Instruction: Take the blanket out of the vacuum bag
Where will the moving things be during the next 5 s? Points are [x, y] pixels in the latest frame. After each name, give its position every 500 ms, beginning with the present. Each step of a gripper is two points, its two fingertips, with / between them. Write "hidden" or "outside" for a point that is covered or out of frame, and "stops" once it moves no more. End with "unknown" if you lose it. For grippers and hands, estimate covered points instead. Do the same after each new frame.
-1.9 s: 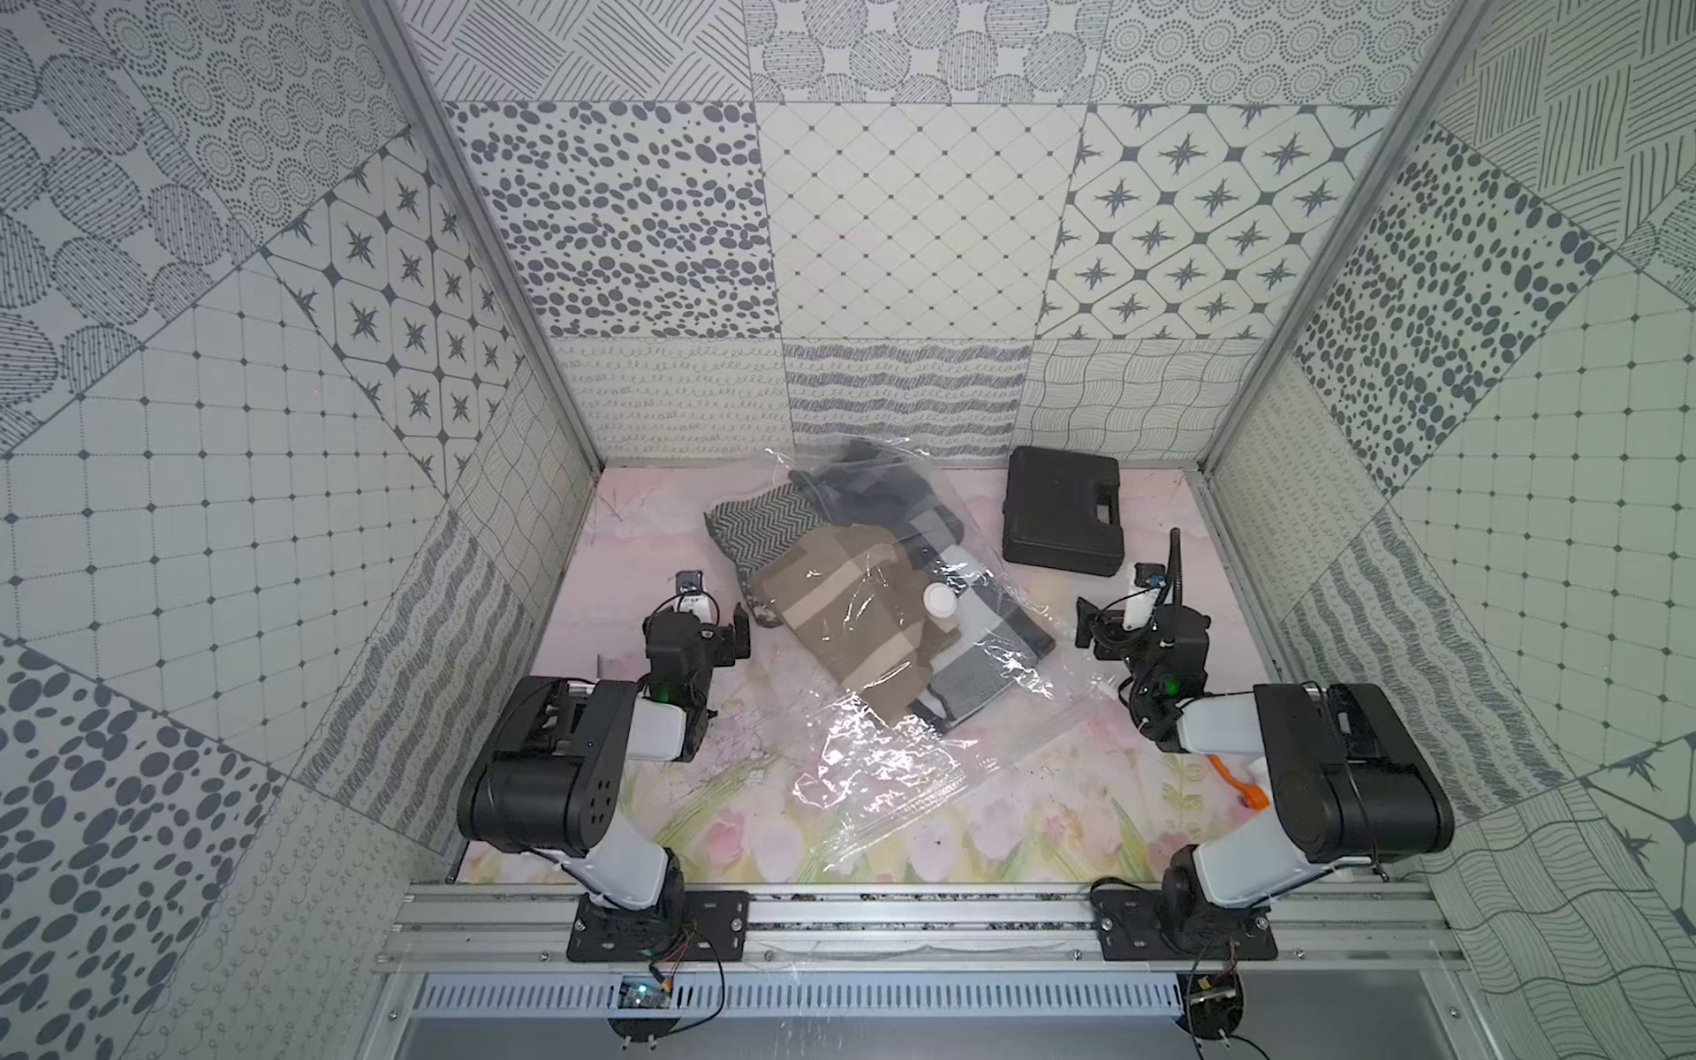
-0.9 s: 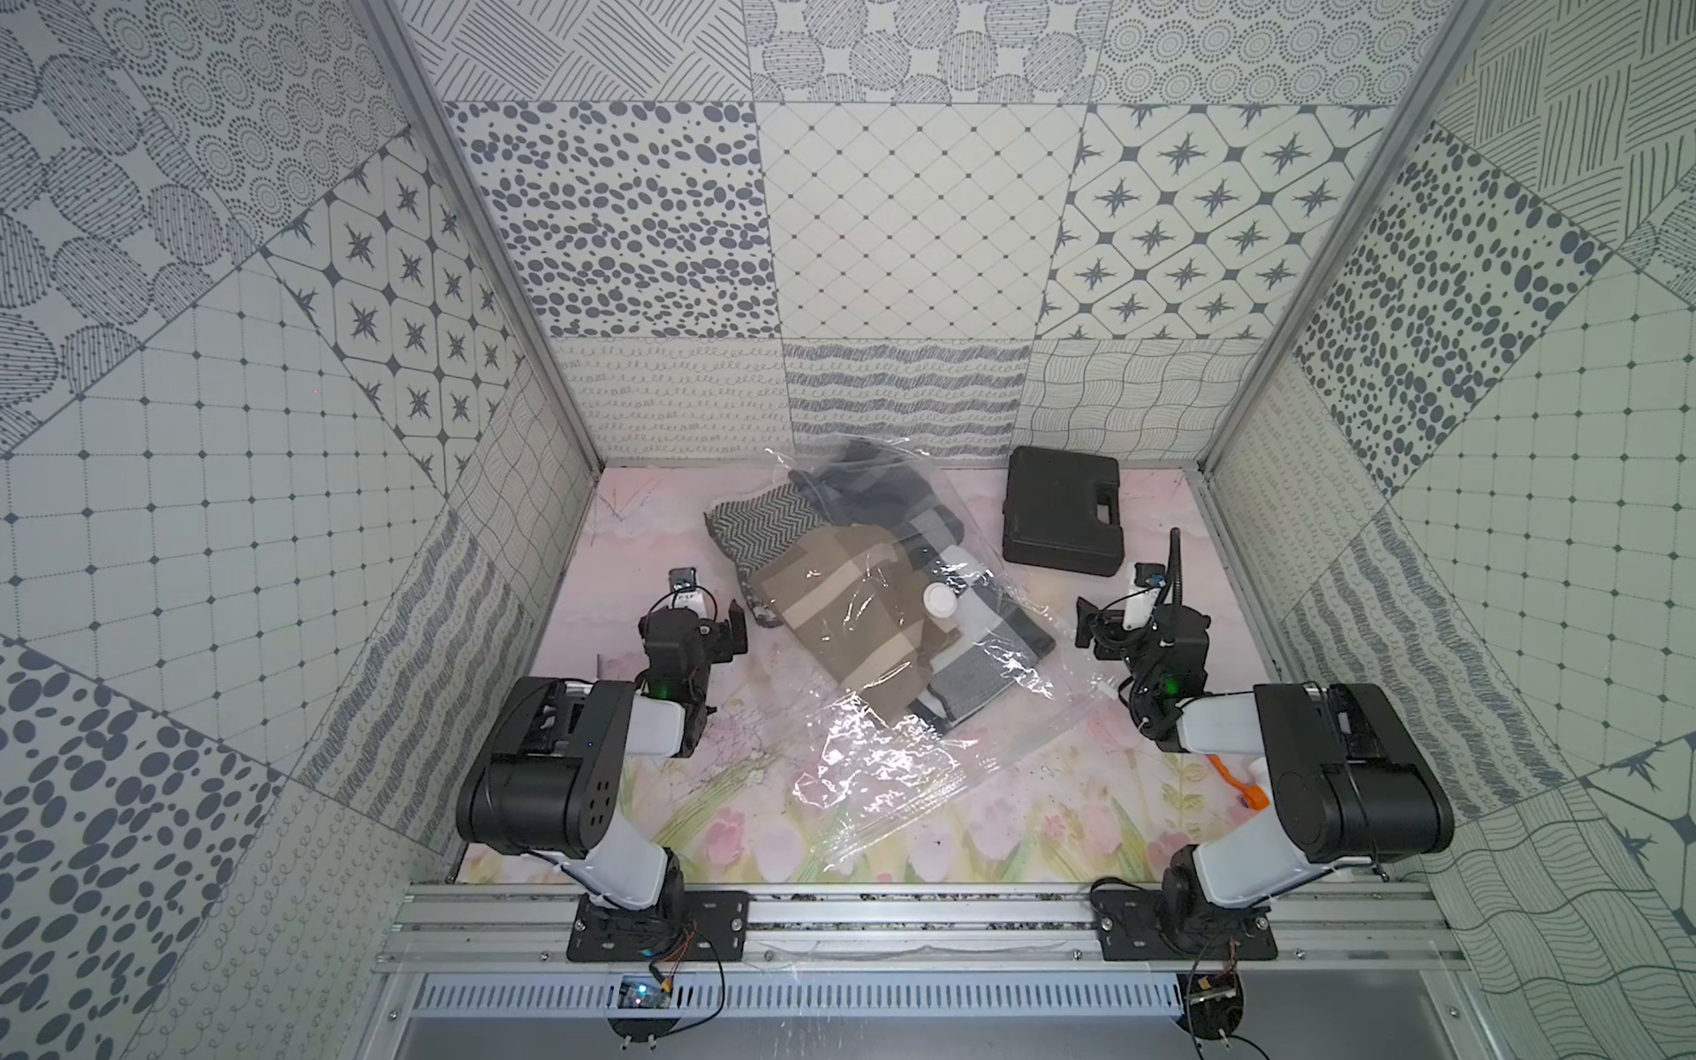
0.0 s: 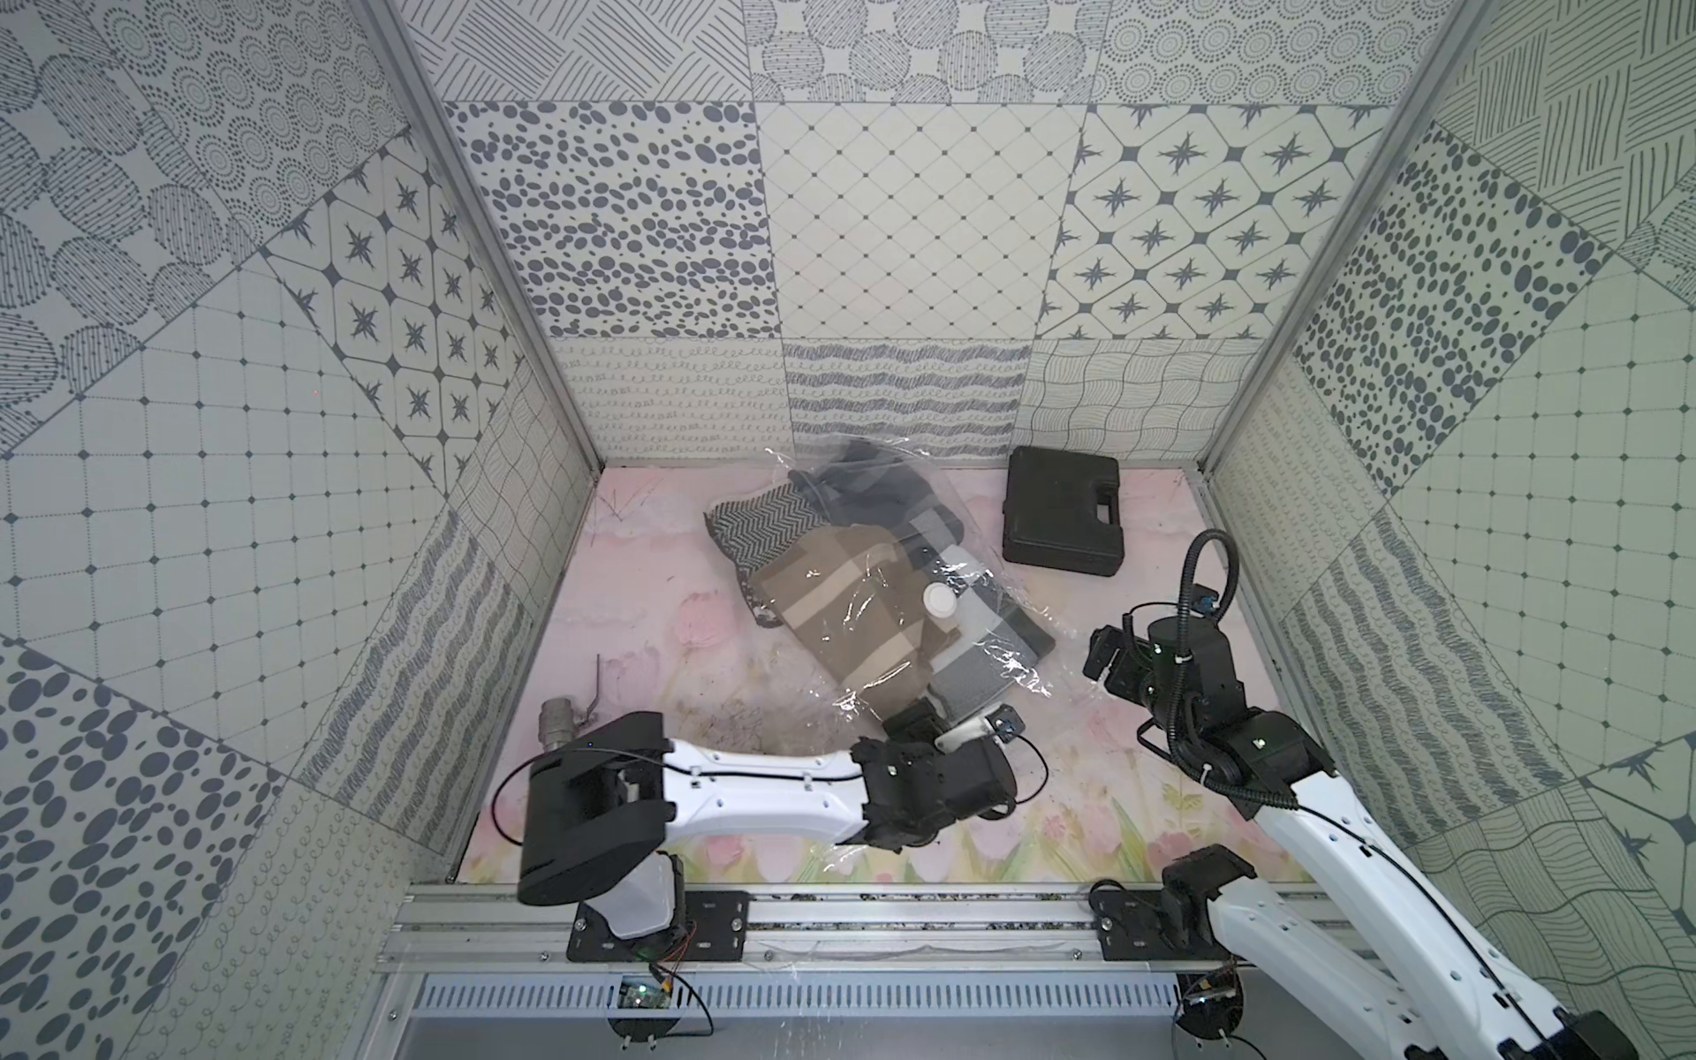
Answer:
clear plastic vacuum bag: [893, 644] [893, 644] [893, 640] [893, 636] [893, 621] [891, 605] [883, 593] [871, 586] stops
robot's left gripper: [926, 703]/[963, 759] [943, 744]/[962, 803] [944, 736]/[962, 793] [945, 729]/[954, 750] [925, 700]/[925, 701] [943, 637]/[944, 638] [946, 590]/[947, 591] [913, 594]/[914, 595] [884, 590]/[885, 592] stops
robot's right gripper: [1094, 635]/[1161, 662] [1115, 661]/[1179, 695] [1101, 665]/[1163, 697] [1095, 660]/[1154, 690] [1118, 624]/[1180, 640] [1063, 661]/[1091, 676] [973, 675]/[1001, 692] [916, 639]/[945, 650] [882, 653]/[925, 659] [876, 656]/[878, 657] [896, 634]/[899, 635]

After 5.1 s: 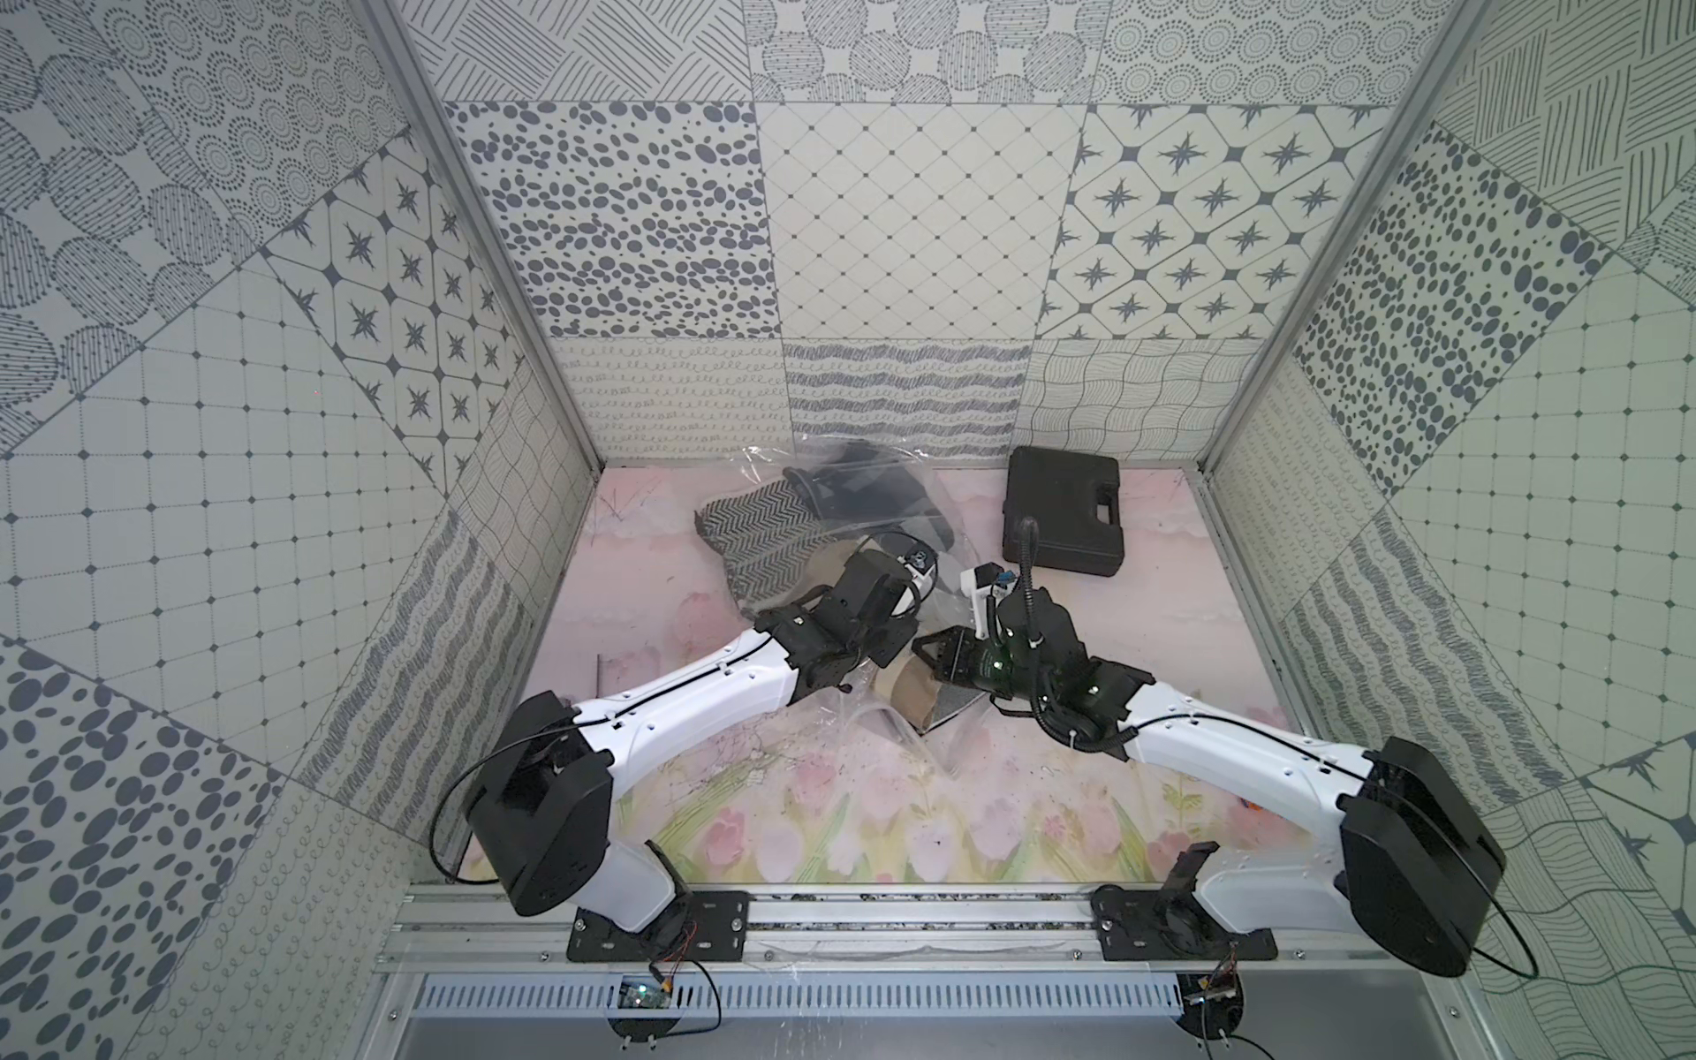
brown blanket with beige stripes: [880, 636] [968, 673] [1071, 599] [1171, 574] [1166, 568] [1187, 547] [1161, 597] [1139, 644] [1134, 663] stops
robot's right gripper: [912, 646]/[914, 647] [1017, 658]/[1019, 659] [1144, 540]/[1147, 541] [1190, 504]/[1194, 505] [1198, 513]/[1201, 515] [1214, 458]/[1217, 460] [1133, 664]/[1136, 666] [1140, 687]/[1155, 700] [1120, 595]/[1170, 635] [1131, 565]/[1172, 606] [1180, 585]/[1213, 633]

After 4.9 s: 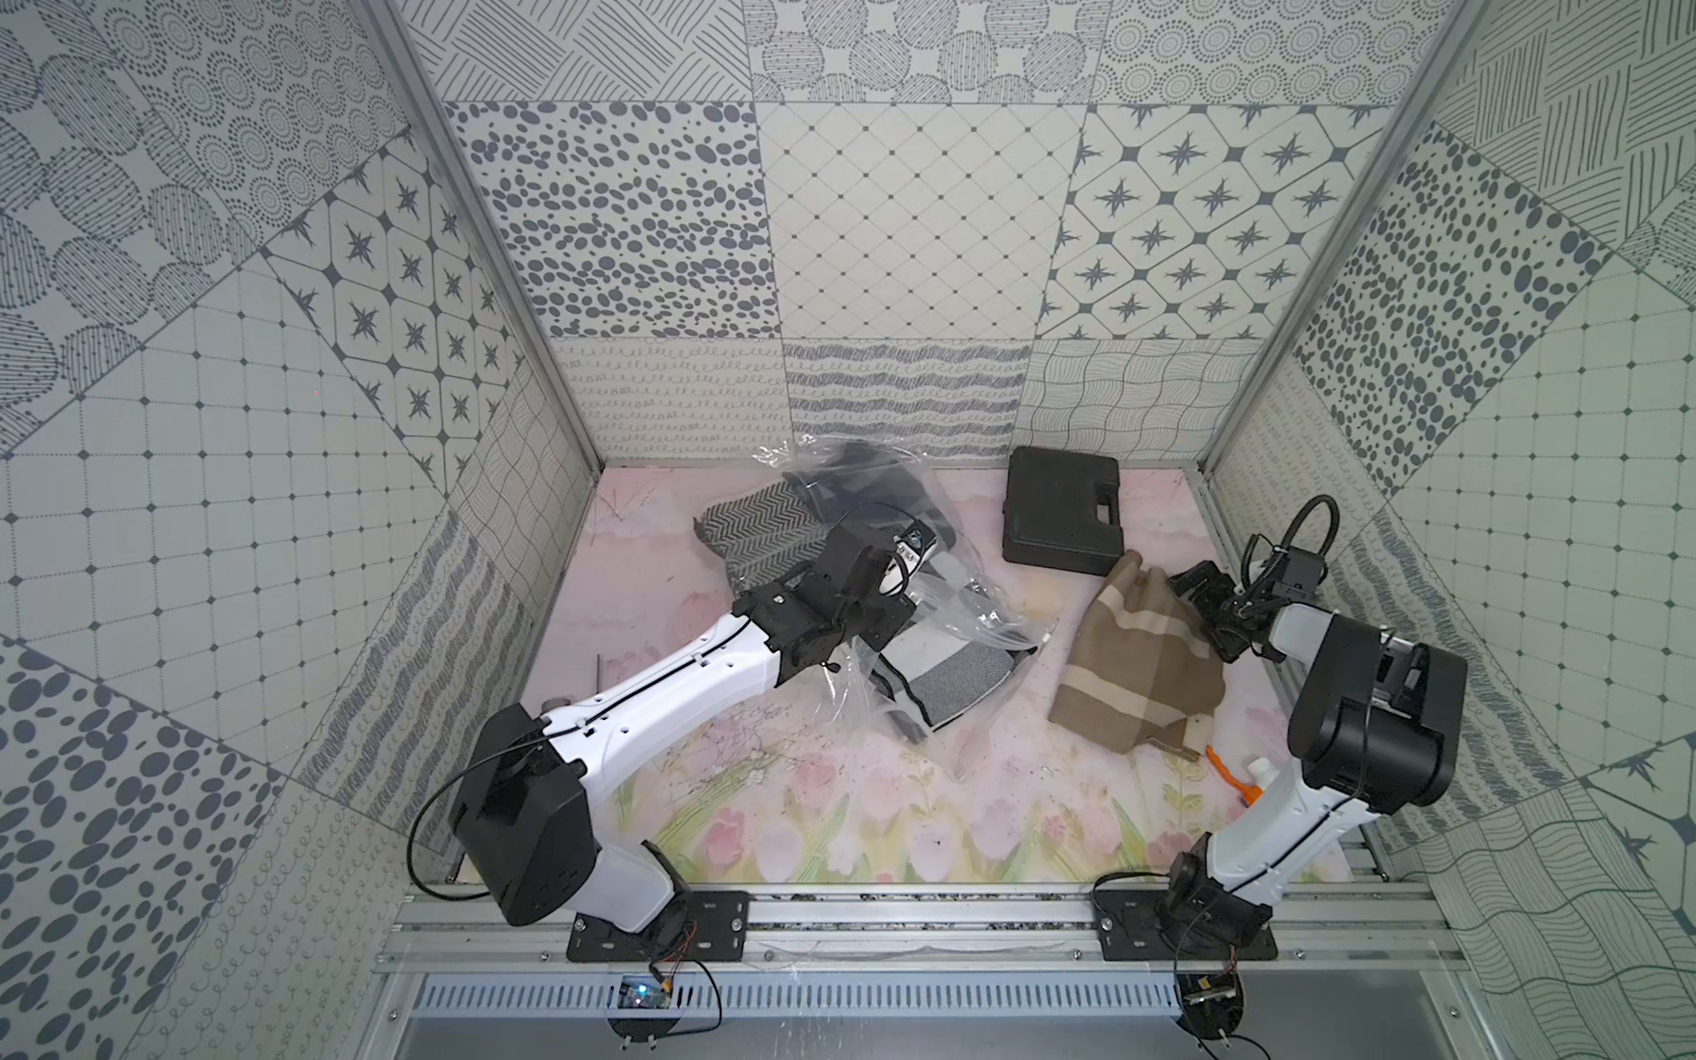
robot's left gripper: [894, 587]/[895, 588] [890, 574]/[891, 575] [887, 583]/[887, 584] [880, 610]/[881, 611] [883, 611]/[884, 612] [883, 612]/[884, 613] [884, 618]/[885, 618] [886, 621]/[887, 622] [888, 622]/[889, 623] stops
robot's right gripper: [1173, 582]/[1206, 630] [1131, 564]/[1180, 596] [1008, 603]/[1048, 622] [930, 681]/[976, 696] [934, 692]/[980, 715] [931, 697]/[971, 729] [920, 678]/[947, 717] [906, 669]/[925, 705] [915, 696]/[917, 699] [912, 659]/[915, 661] [938, 674]/[943, 676]

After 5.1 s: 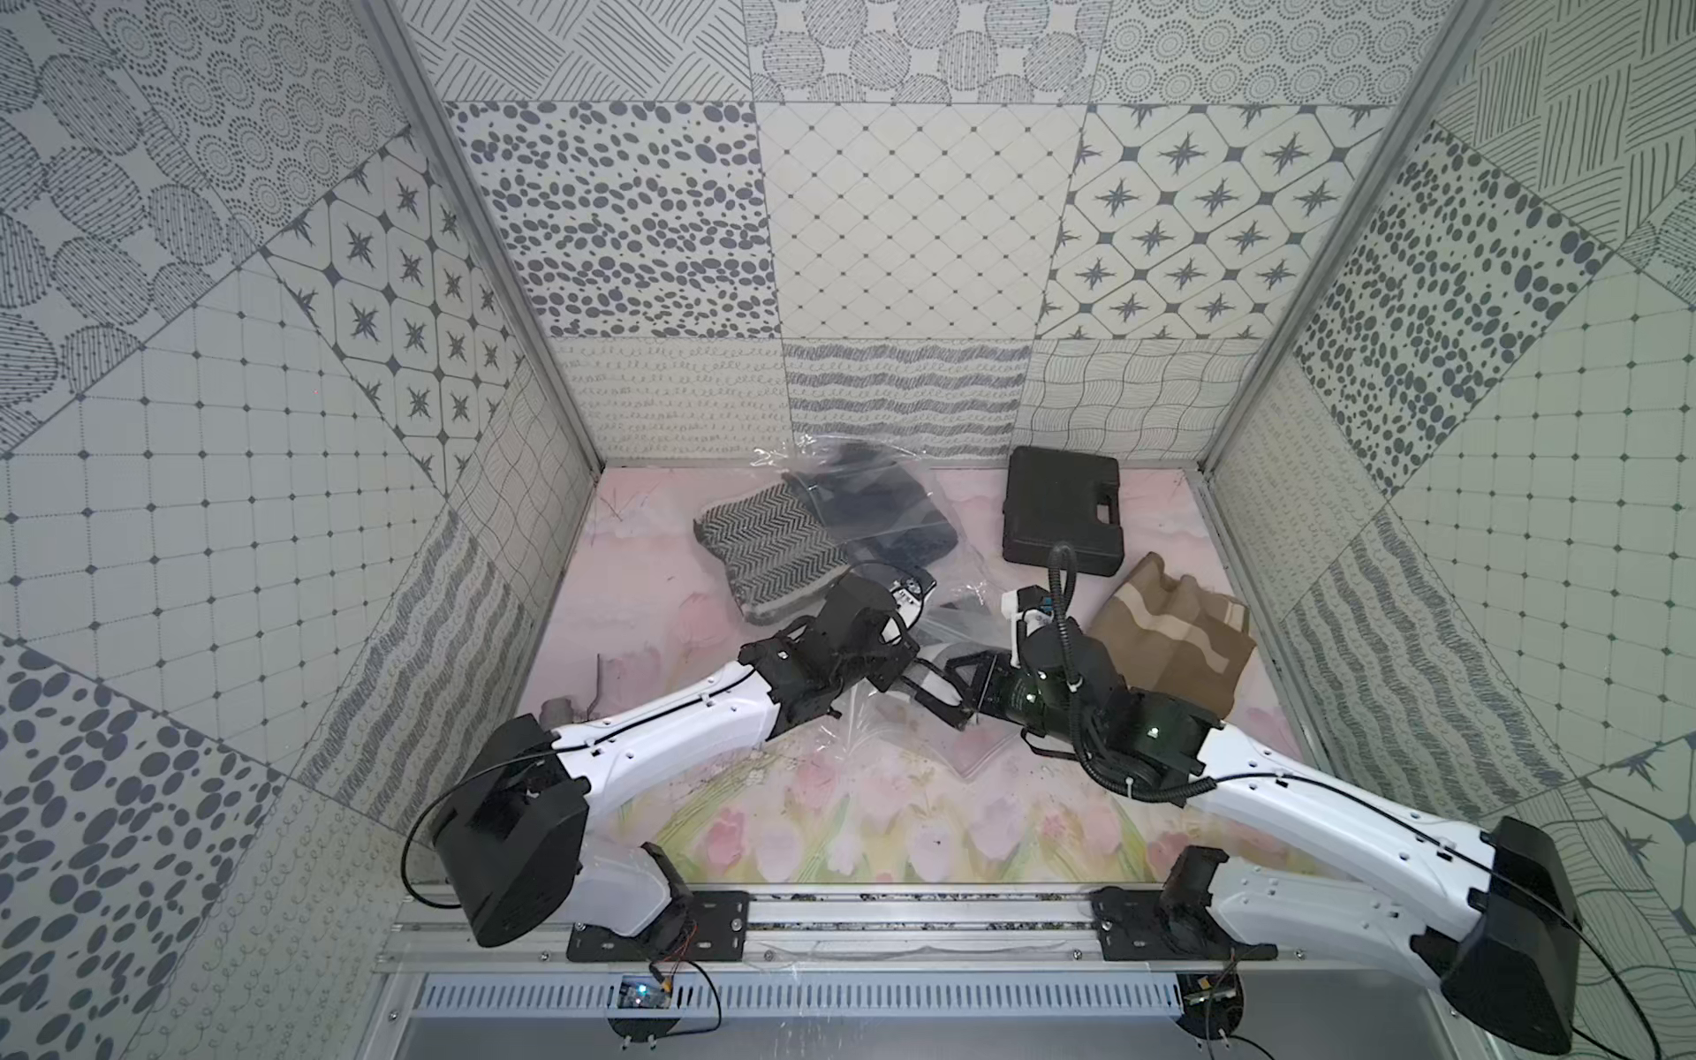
black, grey and white checked blanket: [954, 655] [1036, 626] [1117, 597] [1187, 603] [1221, 634] [1221, 631] [1211, 631] [1230, 564] [1224, 549] [1197, 584] [1169, 619]
robot's left gripper: [902, 622]/[903, 623] [906, 615]/[907, 616] [906, 615]/[907, 616] [908, 618]/[909, 619] [909, 619]/[910, 620] [909, 620]/[910, 621] [913, 617]/[914, 618] [925, 593]/[926, 593] [916, 583]/[917, 584] [909, 593]/[909, 594] [899, 602]/[899, 603]
robot's right gripper: [947, 665]/[951, 667] [1001, 620]/[1005, 622] [1124, 553]/[1128, 554] [1240, 537]/[1247, 538] [1274, 560]/[1282, 562] [1240, 576]/[1246, 579] [1251, 543]/[1257, 547] [1262, 485]/[1266, 489] [1245, 492]/[1249, 495] [1122, 616]/[1126, 619] [1110, 629]/[1114, 632]

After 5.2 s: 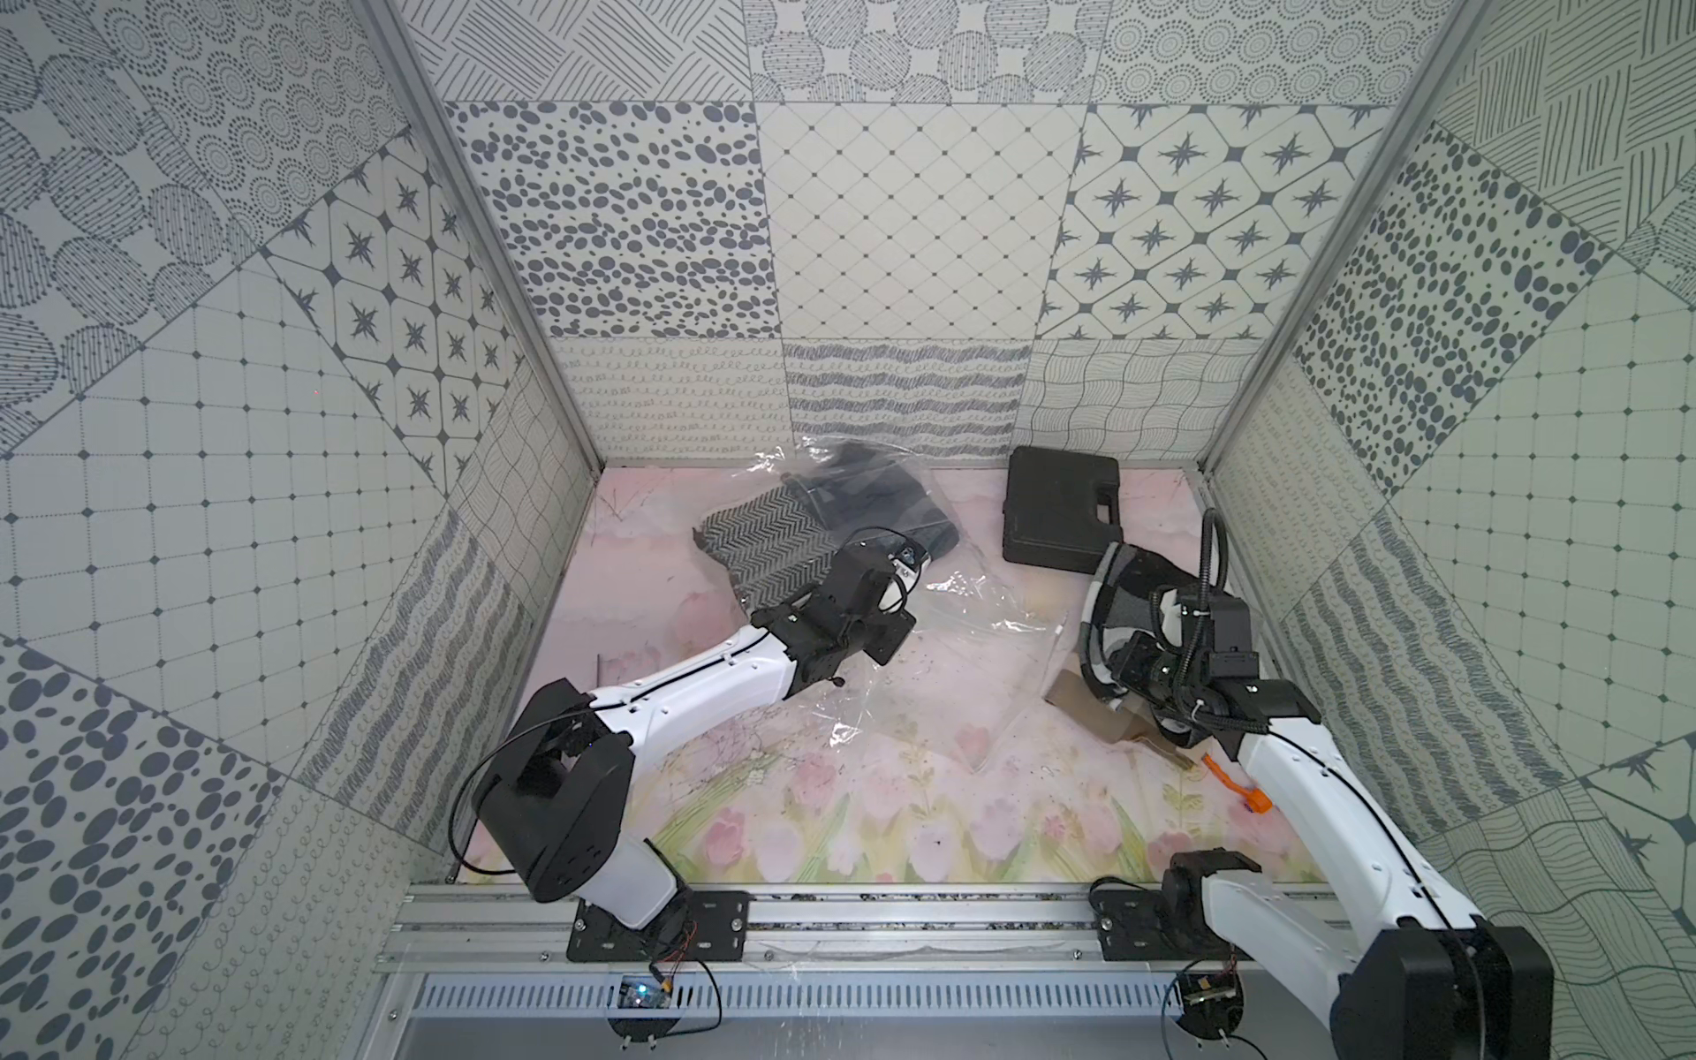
clear plastic vacuum bag: [888, 596] [885, 596] [882, 596] [886, 594] [888, 594] [885, 594] [874, 587] [861, 575] [849, 562] [840, 550] [837, 543]
robot's left gripper: [896, 605]/[896, 606] [884, 598]/[885, 599] [879, 606]/[881, 607] [883, 561]/[884, 562] [892, 576]/[893, 577] [892, 567]/[894, 568] [879, 567]/[880, 568] [871, 575]/[872, 576] [878, 574]/[880, 574] [841, 528]/[843, 529] [811, 502]/[812, 503]
robot's right gripper: [1109, 656]/[1117, 661] [1107, 612]/[1161, 647] [1101, 596]/[1152, 630] [1080, 624]/[1124, 663] [1079, 593]/[1098, 607] [943, 649]/[970, 652] [880, 642]/[913, 649] [842, 595]/[876, 605] [834, 567]/[878, 585] [864, 563]/[908, 586] [866, 543]/[898, 561]

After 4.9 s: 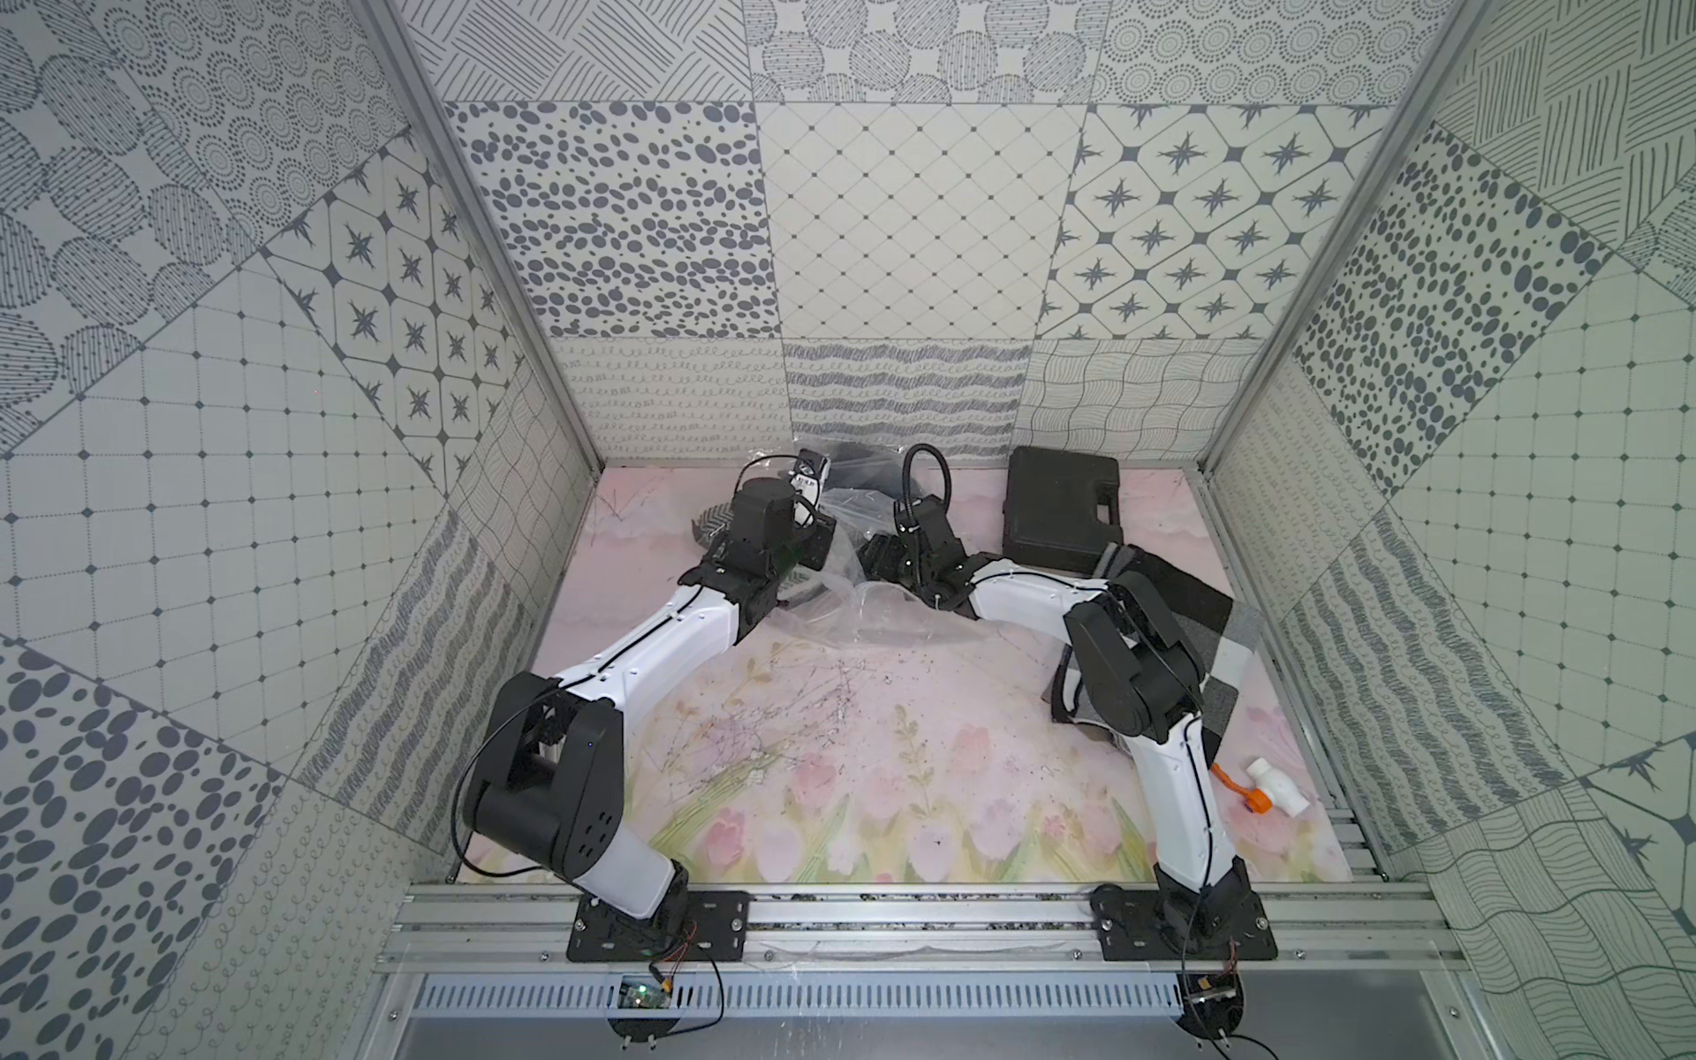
clear plastic vacuum bag: [837, 543] [835, 541] [835, 538] [833, 538] [835, 541] [847, 552] [864, 569] [883, 594] stops
black and white houndstooth blanket: [763, 543] [763, 549] [763, 551] [762, 553] [762, 560] [766, 571] [771, 572] [790, 591] stops
dark blue-grey blanket: [859, 496] [856, 496] [854, 496] [852, 494] [853, 495] [862, 507] [875, 526] [898, 553] [896, 549] [891, 544] [885, 538]
robot's left gripper: [814, 506]/[815, 507] [802, 498]/[803, 499] [801, 487]/[802, 488] [796, 490]/[797, 491] [781, 485]/[782, 485] [792, 498]/[792, 498] [857, 544]/[858, 545] [870, 556]/[871, 557] [865, 549]/[866, 550] [831, 507]/[884, 543] [736, 450]/[791, 455]
robot's right gripper: [864, 548]/[899, 567] [865, 539]/[897, 556] [865, 541]/[896, 555] [870, 549]/[888, 558] [877, 562]/[879, 563] [899, 570]/[901, 571] [871, 551]/[873, 552] [909, 623]/[913, 626] [890, 596]/[935, 612] [929, 597]/[975, 621] [928, 585]/[971, 611]

